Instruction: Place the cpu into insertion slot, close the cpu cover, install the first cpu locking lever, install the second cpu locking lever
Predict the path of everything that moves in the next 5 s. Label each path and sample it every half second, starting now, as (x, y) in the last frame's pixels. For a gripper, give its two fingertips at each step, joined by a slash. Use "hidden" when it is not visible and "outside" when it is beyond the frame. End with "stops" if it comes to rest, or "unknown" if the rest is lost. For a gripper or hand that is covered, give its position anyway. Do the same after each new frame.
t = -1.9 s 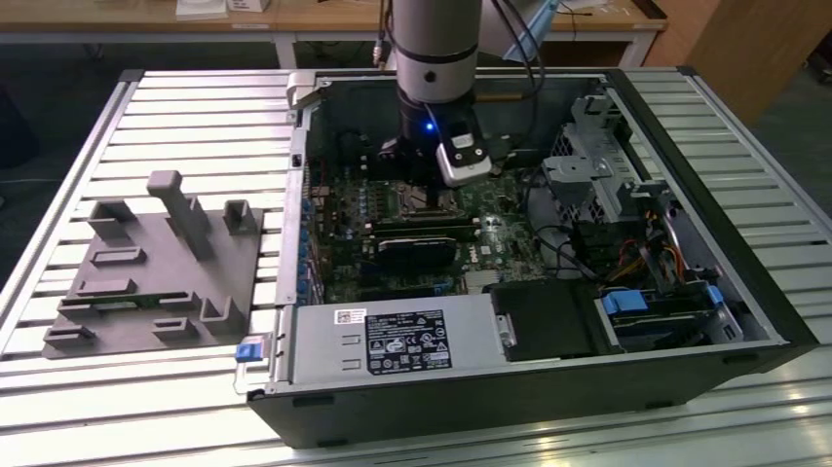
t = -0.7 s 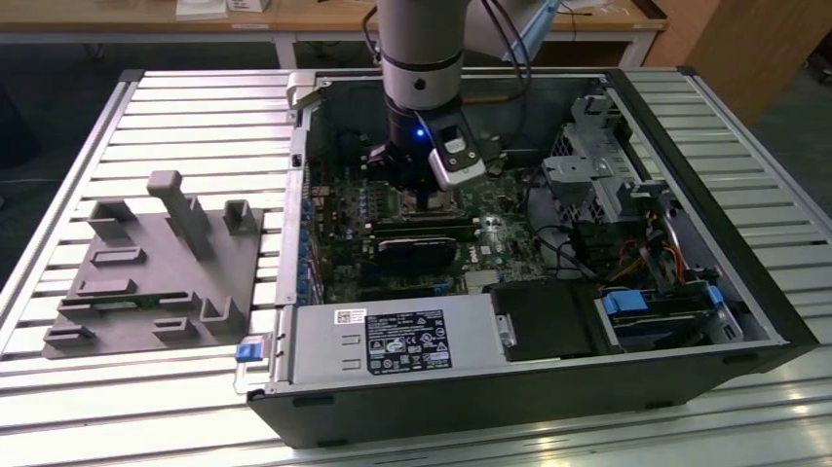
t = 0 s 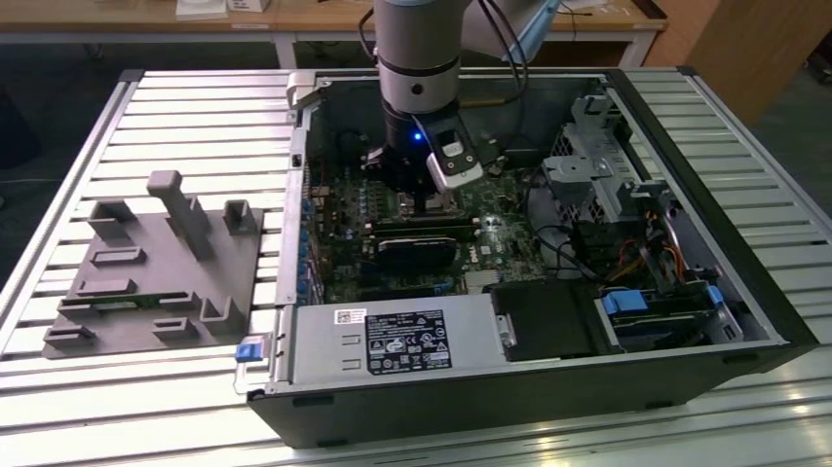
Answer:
gripper: (423, 217)/(423, 217) (423, 218)/(423, 218) (422, 220)/(421, 220) (419, 217)/(419, 217) (419, 221)/(418, 221) (418, 222)/(417, 222) (415, 224)/(415, 224) (412, 226)/(412, 226) stops

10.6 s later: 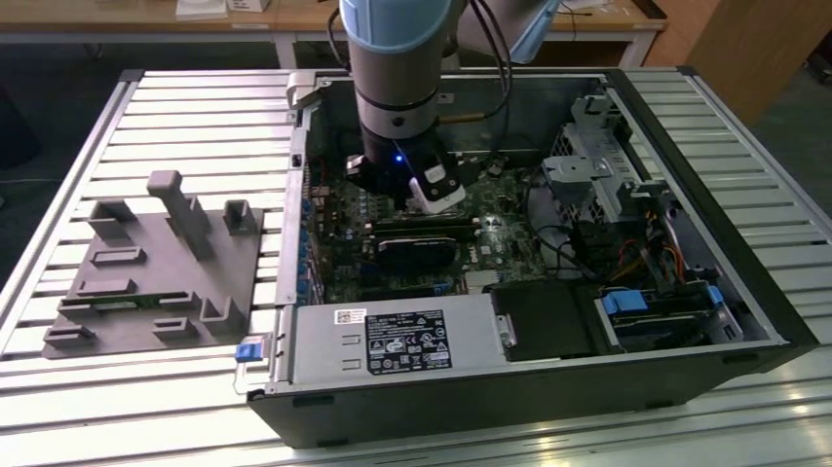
gripper: (404, 213)/(404, 213) (411, 212)/(410, 212) (418, 211)/(417, 211) (425, 211)/(424, 211) (431, 210)/(431, 210) (436, 209)/(435, 209) (439, 209)/(439, 209) (441, 211)/(440, 211) (441, 213)/(441, 213) (440, 209)/(440, 209) (437, 205)/(436, 205)

